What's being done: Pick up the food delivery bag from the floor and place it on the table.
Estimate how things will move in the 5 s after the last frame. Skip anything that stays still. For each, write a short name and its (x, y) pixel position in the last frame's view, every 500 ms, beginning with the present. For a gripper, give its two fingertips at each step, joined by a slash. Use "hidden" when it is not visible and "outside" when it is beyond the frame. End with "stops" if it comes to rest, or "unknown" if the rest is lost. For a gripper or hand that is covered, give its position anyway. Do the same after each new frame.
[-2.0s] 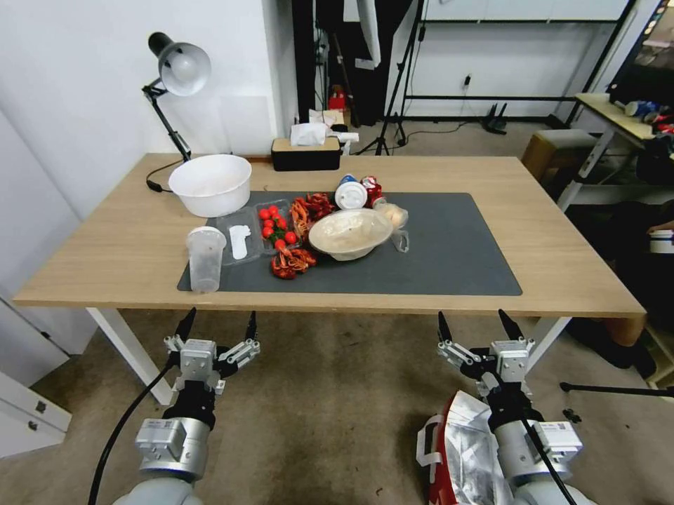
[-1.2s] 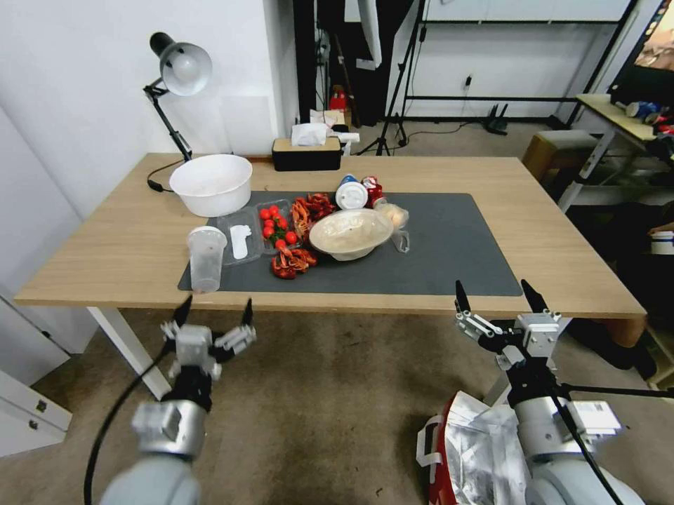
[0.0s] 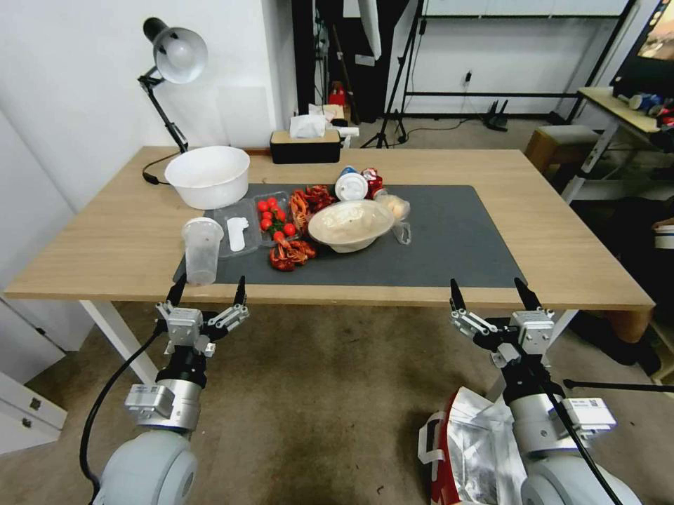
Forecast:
red and white delivery bag: (483, 459) (485, 456) (487, 452) (490, 449) (492, 447) (495, 445) (497, 442) (500, 440) (502, 438) (505, 436) (508, 434)

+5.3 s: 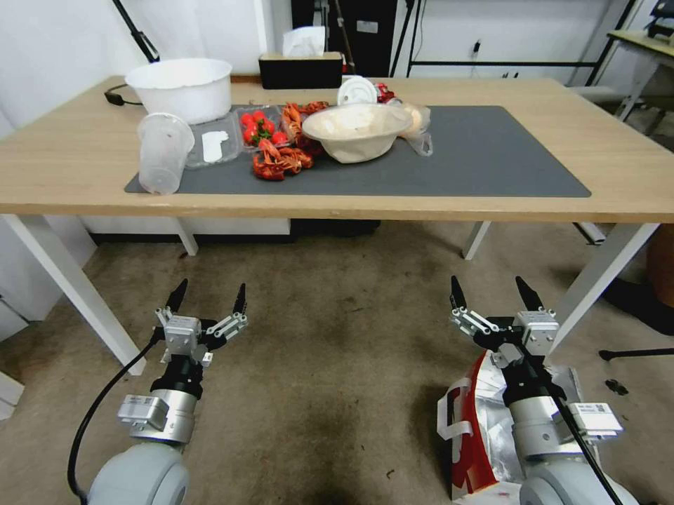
red and white delivery bag: (510, 432) (514, 430) (518, 429) (522, 427) (527, 425) (530, 424) stops
robot's right gripper: (517, 279)/(455, 278) (521, 277)/(458, 276) (523, 277)/(460, 275) (521, 277)/(459, 276) (520, 279)/(458, 277) (518, 281)/(457, 279) (520, 280)/(458, 278) (544, 280)/(481, 278) (591, 294)/(524, 291) (628, 318)/(558, 311) (635, 339)/(568, 332)

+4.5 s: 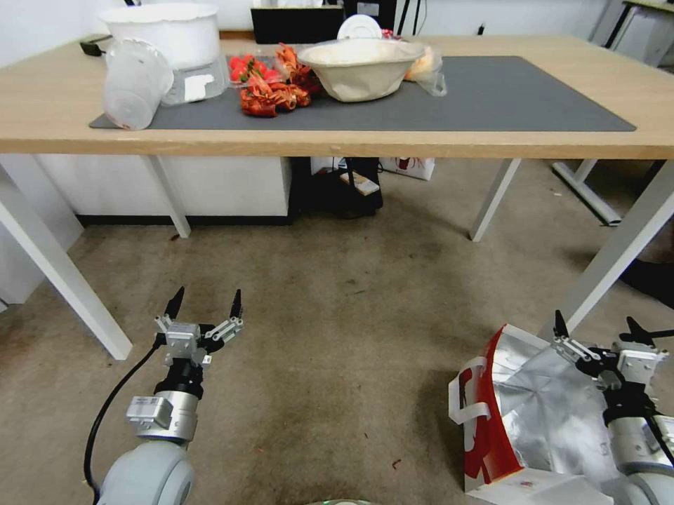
red and white delivery bag: (533, 423) (533, 423) (533, 423) (533, 423) (533, 423) (534, 423) (536, 421) (537, 417) (512, 399) (490, 385) (480, 385)
robot's right gripper: (628, 318)/(558, 311) (635, 339)/(568, 332) (642, 346)/(576, 338) (639, 355)/(577, 346) (625, 356)/(569, 349) (601, 359)/(576, 356) (589, 360)/(589, 360) (580, 351)/(580, 351) (542, 316)/(542, 316) (503, 275)/(503, 275) (485, 260)/(485, 260)

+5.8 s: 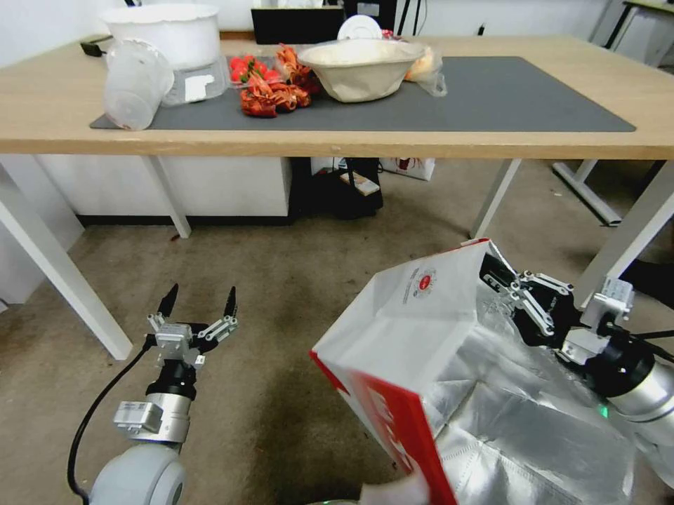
red and white delivery bag: (463, 384) (466, 394) (468, 404) (470, 412) (472, 415) (473, 412) stops
robot's right gripper: (471, 254)/(471, 254) (472, 270)/(472, 270) (478, 275)/(477, 275) (482, 278)/(482, 278) stops

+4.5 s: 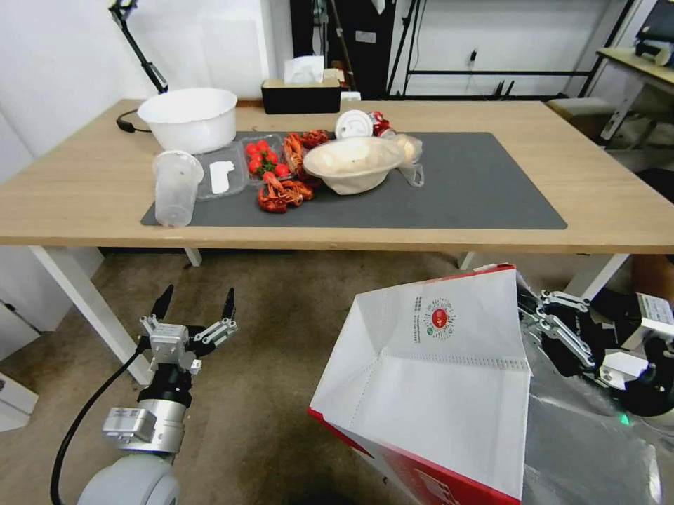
red and white delivery bag: (472, 411) (470, 408) (469, 409) (466, 412) (464, 412) (462, 413) (462, 414) (462, 415) (461, 411) (458, 388) (447, 329)
robot's right gripper: (486, 280)/(486, 280) (483, 281)/(483, 281) (483, 282)/(483, 283) (481, 286)/(481, 286) (480, 289)/(479, 289) (477, 287)/(477, 287) (478, 289)/(478, 290) (477, 290)/(477, 290) (476, 292)/(476, 292) (490, 260)/(490, 260) (512, 168)/(512, 168)

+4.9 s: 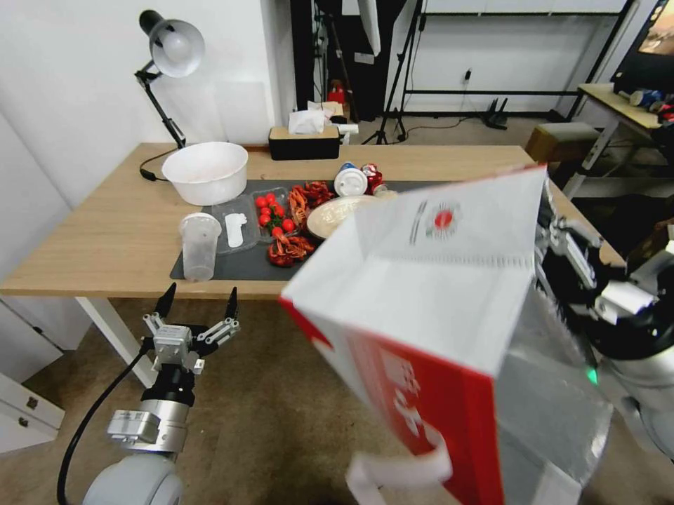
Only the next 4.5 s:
red and white delivery bag: (445, 340) (455, 287) (493, 243) (526, 204) (538, 197) (532, 193) (517, 185) (501, 176) stops
robot's left gripper: (178, 283)/(236, 288) (180, 283)/(239, 288) (185, 285)/(243, 291) (186, 287)/(245, 293) stops
robot's right gripper: (507, 182)/(507, 182) (540, 121)/(540, 121) (601, 72)/(600, 72) (654, 46)/(654, 46) (658, 75)/(658, 74) (652, 86)/(651, 86) (648, 97)/(645, 94) (658, 102)/(632, 87) (668, 105)/(620, 88) (626, 151)/(572, 145)

